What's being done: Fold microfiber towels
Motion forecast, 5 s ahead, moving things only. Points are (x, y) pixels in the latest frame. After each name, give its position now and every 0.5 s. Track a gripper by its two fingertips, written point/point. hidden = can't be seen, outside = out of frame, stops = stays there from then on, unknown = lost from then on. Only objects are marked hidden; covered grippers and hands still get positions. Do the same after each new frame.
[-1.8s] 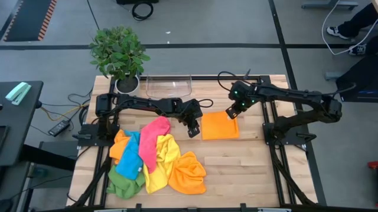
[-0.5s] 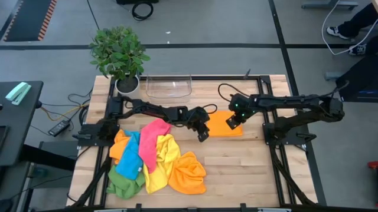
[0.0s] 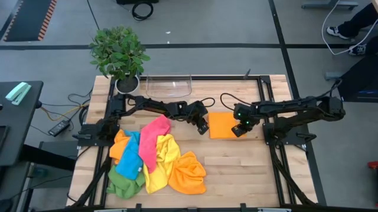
robot's left gripper: (207, 124)/(208, 124) (214, 133)/(214, 133) (211, 135)/(211, 135) (194, 118)/(194, 118) (175, 114)/(175, 115) (175, 109)/(175, 110) (179, 106)/(179, 107) (195, 118)/(197, 119) (197, 112)/(201, 113) (205, 121)/(211, 121) (207, 124)/(215, 125)
robot's right gripper: (239, 134)/(239, 134) (237, 127)/(237, 127) (238, 128)/(238, 128) (226, 122)/(226, 122) (217, 128)/(217, 128) (219, 127)/(219, 127) (217, 116)/(217, 116) (232, 116)/(232, 116) (236, 116)/(237, 116) (245, 124)/(246, 124) (240, 128)/(247, 127)

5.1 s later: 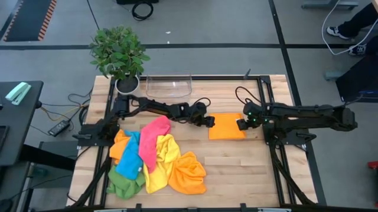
folded orange towel: (227, 126) (227, 126) (227, 126) (224, 119) (217, 100) (190, 85) (172, 82) (170, 85) (171, 87) (174, 91) (174, 91)
robot's left gripper: (207, 123)/(215, 125) (208, 124)/(213, 125) (211, 125)/(211, 125) (210, 116)/(210, 116) (203, 98)/(203, 98) (175, 83)/(175, 83) (157, 77)/(157, 77) (156, 80)/(157, 80) (154, 80)/(158, 81) (153, 75)/(158, 77) (171, 95)/(173, 99)
robot's right gripper: (239, 128)/(246, 126) (238, 127)/(243, 126) (240, 126)/(240, 125) (236, 118)/(236, 118) (228, 99)/(228, 99) (199, 83)/(199, 83) (182, 81)/(182, 81) (183, 84)/(183, 84) (182, 86)/(185, 84) (185, 76)/(189, 74) (202, 87)/(206, 83)

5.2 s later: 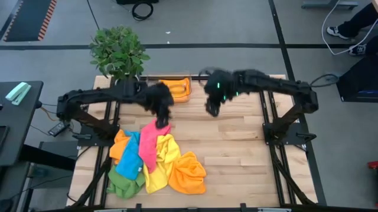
orange microfiber towel: (187, 174) (187, 174) (187, 174) (188, 174) (194, 167) (208, 149) (220, 137) (222, 148) (225, 159) stops
robot's left gripper: (171, 115)/(172, 120) (162, 141)/(161, 146) (158, 148)/(158, 151) (162, 148)/(161, 151) (176, 146)/(176, 149) (202, 132)/(202, 135) (211, 136)/(212, 137) (208, 139)/(209, 141) (221, 132)/(222, 138) (224, 136)/(224, 142) (223, 135)/(223, 139)
robot's right gripper: (205, 108)/(207, 103) (206, 160)/(205, 154) (208, 177)/(207, 171) (204, 175)/(204, 170) (213, 157)/(213, 157) (227, 120)/(227, 120) (234, 152)/(233, 152) (236, 149)/(234, 144) (241, 147)/(243, 142) (235, 146)/(236, 141) (233, 145)/(234, 143)

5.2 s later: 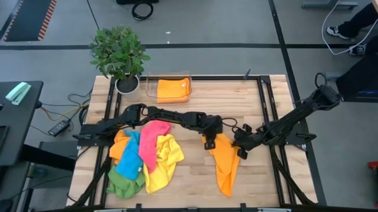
orange microfiber towel: (224, 159) (221, 149) (219, 138) (217, 133) (216, 131) (216, 131) (216, 131) (224, 130) (230, 135) (215, 146) (211, 148)
robot's left gripper: (215, 136)/(215, 136) (201, 126)/(201, 126) (196, 125)/(196, 125) (205, 139)/(208, 142) (224, 153)/(229, 156) (225, 156)/(231, 158) (226, 155)/(229, 156) (223, 153)/(223, 153) (204, 141)/(204, 141) (191, 144)/(191, 144) (191, 144)/(191, 144)
robot's right gripper: (233, 143)/(233, 143) (238, 127)/(238, 127) (226, 120)/(226, 120) (219, 117)/(219, 117) (221, 114)/(221, 114) (222, 114)/(222, 114) (221, 114)/(221, 114) (235, 115)/(235, 115) (245, 132)/(245, 132) (249, 145)/(250, 139) (221, 153)/(223, 146)

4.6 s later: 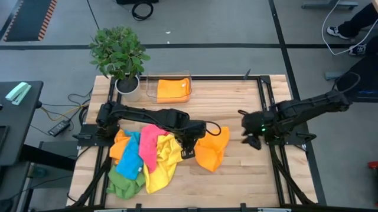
orange microfiber towel: (211, 148) (211, 148) (211, 148) (216, 135) (221, 117) (222, 105) (220, 143) (227, 156) (227, 156) (226, 156) (227, 151)
robot's left gripper: (191, 145)/(191, 145) (191, 143)/(191, 144) (191, 143)/(192, 143) (192, 141)/(192, 142) (204, 100)/(204, 101) (194, 106)/(194, 107) (185, 168)/(185, 170) (198, 168)/(197, 171) (207, 187)/(205, 195) (203, 190)/(202, 196) (196, 166)/(196, 166)
robot's right gripper: (240, 144)/(241, 137) (220, 156)/(222, 150) (216, 156)/(218, 152) (222, 149)/(222, 149) (244, 95)/(244, 94) (253, 109)/(253, 109) (245, 175)/(245, 175) (246, 174)/(246, 174) (247, 172)/(247, 172) stops

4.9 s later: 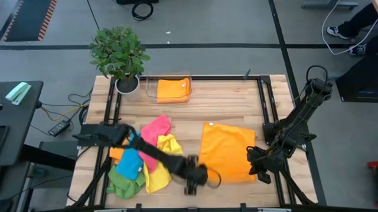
orange microfiber towel: (227, 154) (226, 140) (231, 84) (218, 125) (215, 166) (215, 165) (218, 154) (223, 98) (219, 100) (222, 133) (223, 151)
robot's left gripper: (198, 175)/(198, 176) (202, 122)/(202, 122) (208, 71)/(208, 71) (185, 143)/(185, 143) (189, 164)/(189, 165) (192, 152)/(192, 152) (196, 133)/(196, 134) (205, 77)/(205, 77) (195, 113)/(195, 114) (190, 167)/(190, 167) (199, 140)/(199, 141)
robot's right gripper: (250, 173)/(250, 173) (246, 127)/(246, 127) (259, 71)/(259, 71) (244, 146)/(244, 146) (244, 170)/(244, 170) (244, 159)/(244, 158) (243, 136)/(243, 136) (256, 77)/(256, 77) (251, 117)/(251, 117) (247, 177)/(247, 177) (251, 153)/(251, 153)

